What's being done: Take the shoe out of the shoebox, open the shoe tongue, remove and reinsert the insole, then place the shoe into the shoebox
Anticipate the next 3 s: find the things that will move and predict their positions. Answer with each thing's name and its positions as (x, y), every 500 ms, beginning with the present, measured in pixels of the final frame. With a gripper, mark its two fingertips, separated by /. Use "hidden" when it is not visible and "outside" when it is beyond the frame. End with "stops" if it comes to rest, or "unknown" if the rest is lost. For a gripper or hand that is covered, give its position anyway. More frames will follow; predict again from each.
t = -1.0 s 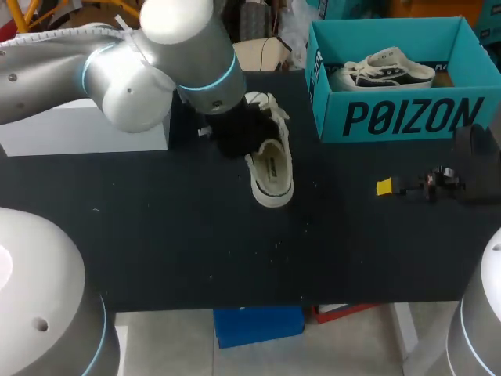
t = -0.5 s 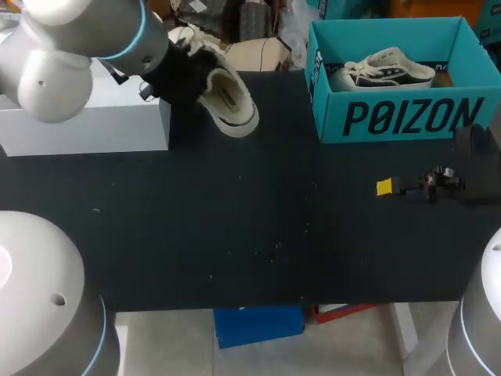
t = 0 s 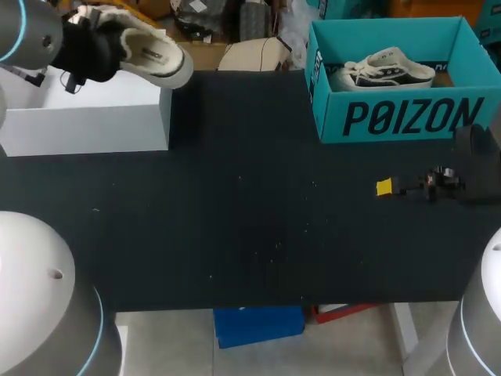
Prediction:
white canvas sneaker: (129, 46) (98, 50) (78, 53) (76, 62) (79, 75) (82, 88) (85, 101)
robot's left gripper: (121, 62)/(120, 64) (75, 66)/(75, 68) (62, 72)/(62, 74) (66, 71)/(66, 73) (81, 94)/(81, 95) (80, 102)/(79, 103) (82, 103)/(81, 108)

